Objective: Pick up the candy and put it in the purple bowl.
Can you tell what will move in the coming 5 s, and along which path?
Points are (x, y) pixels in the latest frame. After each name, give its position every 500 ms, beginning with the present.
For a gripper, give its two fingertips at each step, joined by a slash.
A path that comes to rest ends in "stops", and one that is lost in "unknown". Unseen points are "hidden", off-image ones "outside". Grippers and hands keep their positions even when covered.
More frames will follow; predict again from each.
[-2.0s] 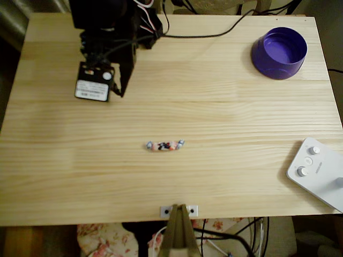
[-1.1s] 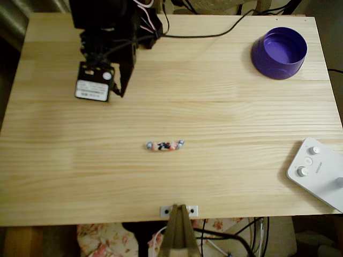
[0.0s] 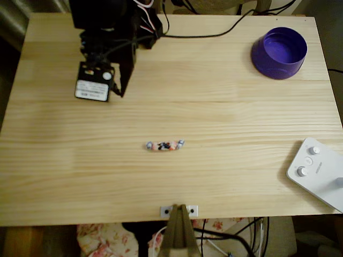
gripper: (122, 97)/(122, 97) (122, 97)/(122, 97) (122, 97)/(122, 97) (127, 99)/(127, 99) (114, 107)/(114, 107) (121, 147)/(121, 147) (126, 147)/(126, 147) (138, 133)/(138, 133) (148, 136)/(147, 137) (158, 137)/(155, 145) (162, 134)/(158, 145)

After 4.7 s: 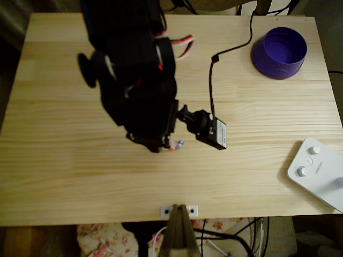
wrapped candy: (165, 146) (165, 146) (165, 146) (165, 146) (165, 146) (163, 145) (161, 125) (184, 79) (234, 28) (265, 21) (290, 16)
gripper: (161, 136)/(158, 146) (160, 135)/(155, 150) (162, 140)/(155, 157) (163, 140)/(156, 156) (164, 141)/(157, 155) (163, 141)/(160, 147) (154, 126)/(151, 132) (177, 76)/(173, 83) (230, 22)/(228, 28) outside/(275, 3) (292, 16)/(291, 23)

